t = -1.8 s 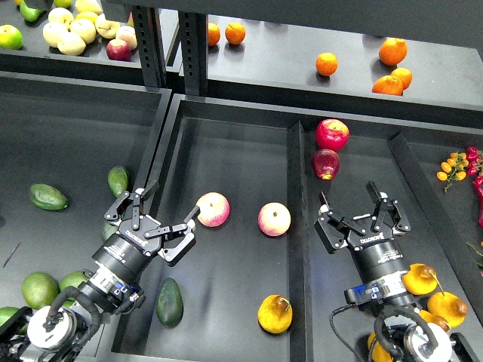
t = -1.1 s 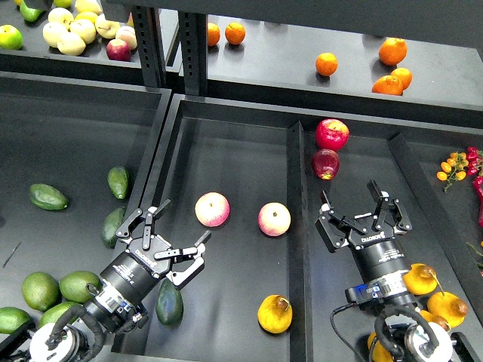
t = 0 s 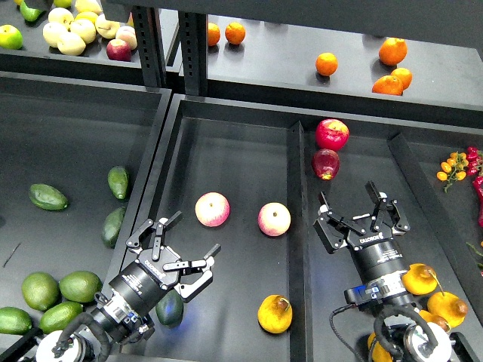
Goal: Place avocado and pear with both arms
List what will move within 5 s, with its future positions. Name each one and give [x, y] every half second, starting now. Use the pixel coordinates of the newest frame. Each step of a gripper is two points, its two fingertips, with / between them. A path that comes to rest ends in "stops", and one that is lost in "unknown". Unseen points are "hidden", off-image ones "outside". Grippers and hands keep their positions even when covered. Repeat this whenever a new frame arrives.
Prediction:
dark green avocado: [170, 302] [170, 302] [170, 302] [170, 302] [170, 302] [170, 302] [170, 302] [170, 302] [169, 304] [176, 307] [181, 310]
robot's left gripper: [198, 215]/[227, 253] [219, 215]/[232, 263] [237, 225]/[207, 257] [235, 268]/[193, 277] [220, 283]/[180, 280] [197, 277]/[157, 272] [198, 271]/[159, 267] [195, 284]/[157, 280] [191, 287]/[153, 284] [191, 287]/[152, 284] [191, 293]/[154, 291]
robot's right gripper: [365, 192]/[322, 200] [363, 192]/[321, 200] [384, 151]/[342, 156] [395, 127]/[352, 131] [395, 121]/[352, 126] [397, 118]/[353, 123] [399, 119]/[355, 123] [398, 121]/[355, 125] [398, 122]/[354, 126] stops

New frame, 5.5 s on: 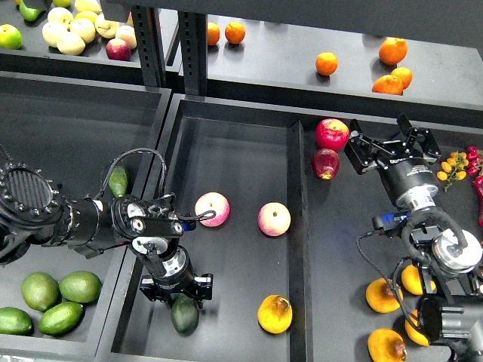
dark green avocado: [185, 314] [166, 278] [141, 230] [103, 185] [97, 198] [93, 210] [90, 214] [84, 216] [71, 212] stops
robot's left gripper: [188, 298]/[171, 299] [194, 298]/[187, 299] [171, 208]/[165, 211] [85, 172]/[78, 175] [77, 188]/[70, 192] [85, 203]/[73, 210] [81, 203]/[61, 214] [87, 198]/[58, 214] [108, 140]/[81, 168] [152, 111]/[156, 151] [172, 113]/[196, 152]
robot's right gripper: [396, 125]/[353, 129] [395, 126]/[352, 129] [399, 119]/[355, 122] [399, 109]/[355, 113] [399, 110]/[355, 113] [399, 112]/[355, 115] [399, 116]/[355, 119] [398, 119]/[355, 122] [397, 122]/[354, 125] [392, 159]/[351, 162] [395, 180]/[357, 204]

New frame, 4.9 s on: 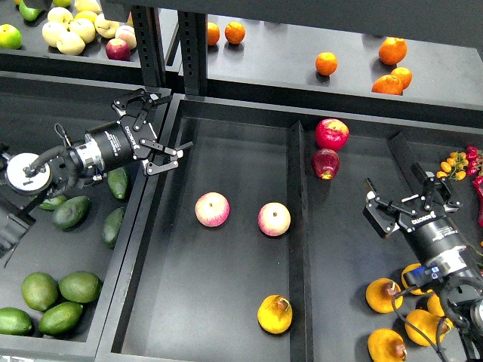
yellow pear: [275, 314] [275, 314] [275, 314] [275, 314] [275, 314] [275, 313] [274, 311] [272, 311] [269, 309] [267, 305] [300, 282]
robot's left gripper: [172, 107]/[192, 149] [176, 134]/[209, 165] [158, 155]/[193, 185] [159, 158]/[195, 189] [160, 160]/[196, 192] [160, 164]/[195, 195] [159, 165]/[195, 197] stops
robot's right gripper: [405, 175]/[364, 193] [347, 187]/[319, 225] [297, 235]/[292, 280] [301, 277]/[305, 321] [294, 278]/[297, 320] [282, 284]/[285, 323] [278, 287]/[280, 319] [276, 291]/[278, 316] [273, 297]/[273, 308] [260, 270]/[259, 278] [339, 232]/[337, 240]

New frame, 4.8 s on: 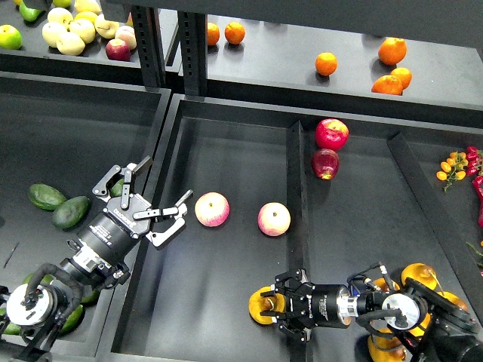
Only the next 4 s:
yellow pear: [267, 305] [343, 252] [345, 278] [337, 316] [342, 315] stops
robot's left gripper: [157, 167]/[193, 198] [158, 168]/[194, 200] [157, 171]/[193, 202] [158, 172]/[194, 203] [158, 173]/[193, 205] [158, 175]/[193, 206] [158, 181]/[192, 212] [169, 196]/[202, 226] [174, 198]/[207, 229]
robot's right gripper: [294, 238]/[292, 246] [369, 263]/[367, 272] [349, 301]/[347, 310] [344, 301]/[341, 323] [355, 271]/[347, 312] [403, 195]/[382, 231] [372, 183]/[336, 196] [361, 210]/[322, 226] [365, 240]/[324, 252]

